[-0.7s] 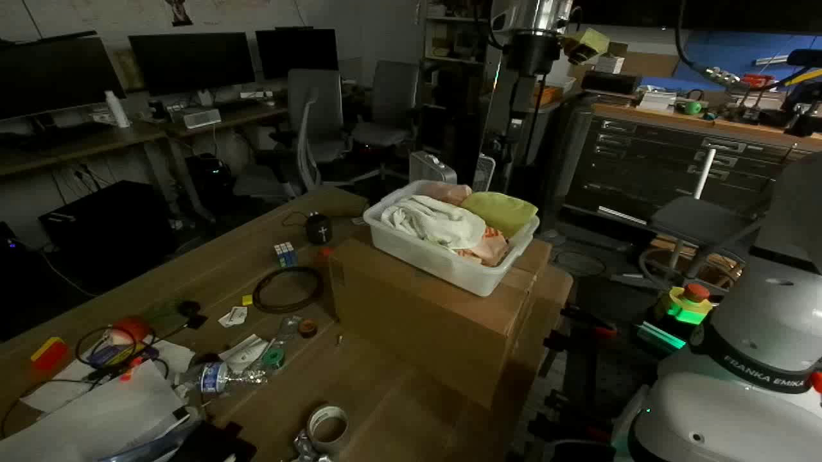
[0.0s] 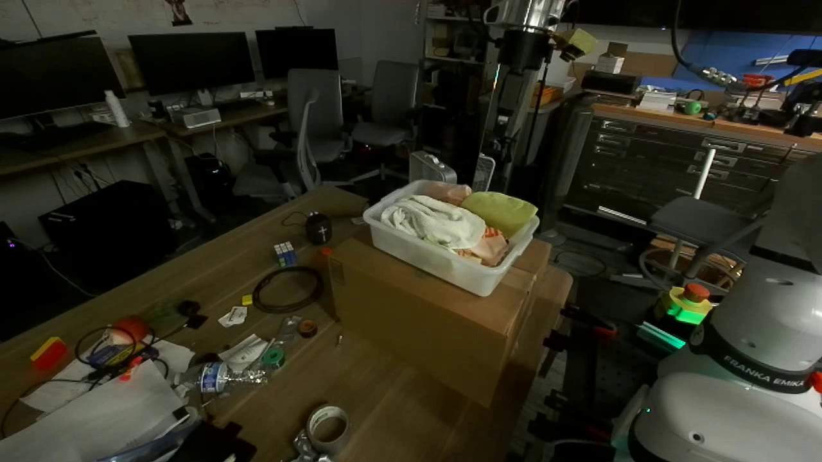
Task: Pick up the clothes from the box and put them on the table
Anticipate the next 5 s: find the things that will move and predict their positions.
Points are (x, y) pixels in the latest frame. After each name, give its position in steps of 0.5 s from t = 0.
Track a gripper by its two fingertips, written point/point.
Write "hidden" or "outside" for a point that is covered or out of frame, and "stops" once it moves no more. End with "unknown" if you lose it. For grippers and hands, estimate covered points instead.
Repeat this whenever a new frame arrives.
white towel: (433, 222) (433, 222) (433, 222) (433, 223) (434, 224) (435, 226) (435, 228) (434, 226) (429, 212) (419, 170) (414, 103)
yellow cloth: (493, 214) (493, 214) (493, 214) (493, 214) (493, 214) (493, 215) (492, 215) (491, 216) (480, 216) (450, 201) (422, 157)
peach printed shirt: (469, 230) (469, 230) (469, 230) (469, 230) (469, 230) (469, 231) (469, 232) (468, 232) (463, 230) (452, 214) (443, 178)
gripper: (501, 130)/(499, 138) (460, 127)/(452, 141) (444, 157)/(436, 175) (439, 182)/(431, 201) (443, 196)/(435, 213) (441, 210)/(434, 224) (442, 219)/(436, 231) (440, 220)/(437, 224) (436, 207)/(434, 210) (427, 153)/(425, 155) (433, 80)/(429, 82)

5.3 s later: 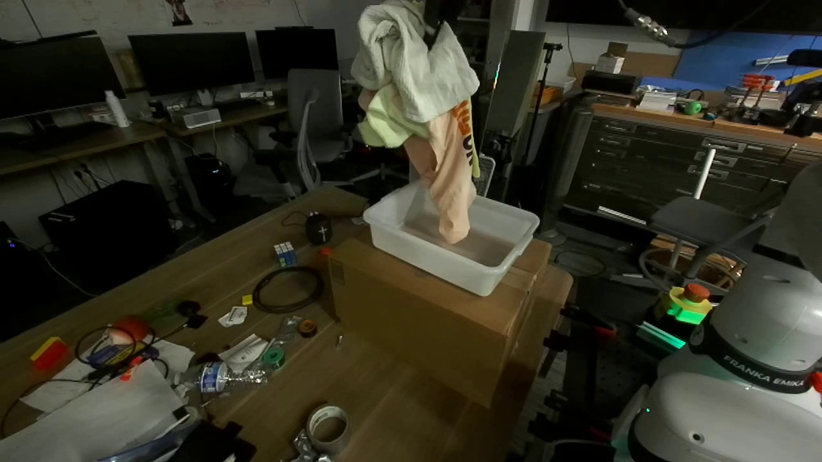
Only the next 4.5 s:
white towel: (414, 62) (405, 77) (390, 108) (353, 114) (317, 109) (330, 236) (364, 453) stops
yellow cloth: (414, 128) (414, 156) (410, 202) (379, 216) (348, 222) (356, 286) (383, 385) stops
peach printed shirt: (439, 157) (446, 183) (448, 226) (418, 238) (392, 248) (396, 306) (403, 402) stops
pink cloth: hidden (363, 141) (351, 191) (314, 204) (279, 205) (286, 287) (310, 409) stops
gripper: (434, 45)/(429, 47) (420, 62)/(417, 62) (404, 93)/(403, 92) (370, 96)/(369, 94) (343, 92)/(341, 89) (339, 105)/(338, 104) (347, 102)/(352, 111) (395, 111)/(397, 123) (455, 132)/(456, 142) (493, 144)/(493, 153)

